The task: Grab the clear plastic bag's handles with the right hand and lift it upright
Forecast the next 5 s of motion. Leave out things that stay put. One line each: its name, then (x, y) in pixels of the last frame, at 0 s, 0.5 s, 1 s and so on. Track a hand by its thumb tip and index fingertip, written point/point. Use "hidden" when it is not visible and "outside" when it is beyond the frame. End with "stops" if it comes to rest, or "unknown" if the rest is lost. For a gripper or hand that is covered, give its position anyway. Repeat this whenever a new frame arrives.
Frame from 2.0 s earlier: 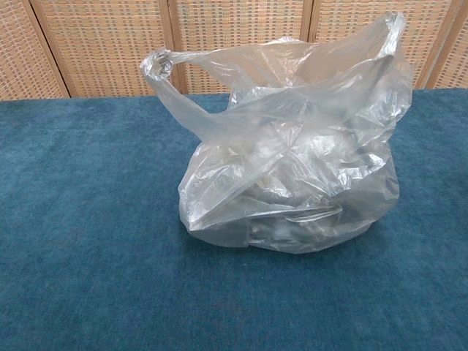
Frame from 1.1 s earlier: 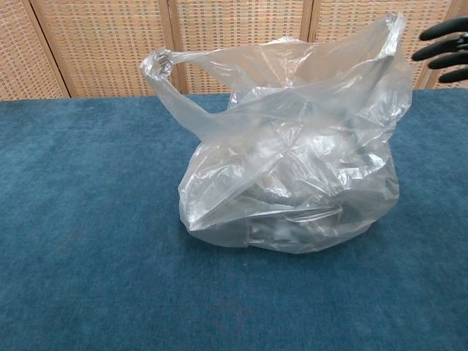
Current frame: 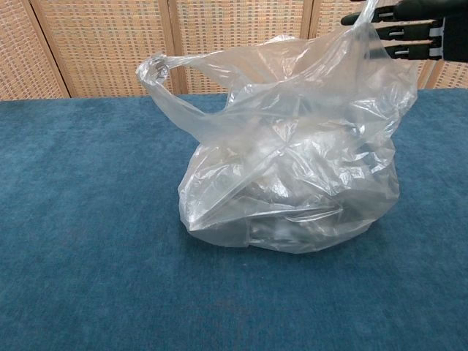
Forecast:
left robot hand: outside outside outside outside (6, 95)/(22, 0) (116, 78)/(153, 0) (160, 90)/(209, 10) (205, 86)/(248, 10) (236, 68)/(267, 9) (249, 43)/(267, 14) (251, 18)/(260, 0)
right robot hand: (396, 12)/(350, 0) (380, 0)/(333, 3) (355, 0)/(289, 20) (349, 0)/(286, 9) (347, 0)/(286, 11) (344, 0)/(283, 9) (356, 0)/(296, 2) (366, 0)/(306, 1) (369, 0)/(309, 4) (368, 0)/(308, 5) (363, 0)/(305, 4)

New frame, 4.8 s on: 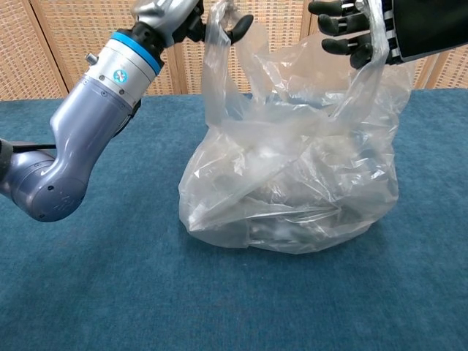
clear plastic bag: (295, 136) (288, 132) (289, 128) (290, 124) (290, 128) (289, 129) (286, 126) (286, 127) (288, 128) (291, 131) (293, 132)
right robot hand: (369, 0)/(309, 7) (355, 0)/(298, 0) (330, 0)/(274, 0) (309, 0)/(252, 0) (299, 0)/(243, 0) (284, 0)/(229, 0) (271, 0)/(216, 0) (270, 0)/(216, 0) (272, 0)/(219, 0) (276, 0)/(222, 0) (274, 0)/(228, 0)

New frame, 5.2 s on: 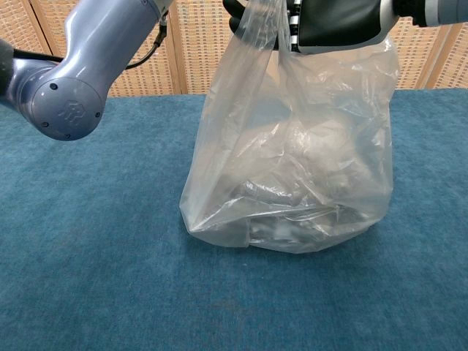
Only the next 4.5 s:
clear plastic bag: (293, 132) (295, 132) (295, 131) (295, 130) (295, 131) (295, 127) (296, 123) (298, 117) (299, 113) (297, 102)
left robot hand: outside outside outside outside outside outside (40, 19)/(56, 0) (4, 30)/(18, 0) outside outside
right robot hand: (274, 0)/(232, 0) (279, 0)/(240, 0) (284, 0)/(245, 0) (287, 0)/(249, 0) (292, 0)/(257, 0) (291, 0)/(256, 0) (291, 0)/(256, 0) outside outside outside

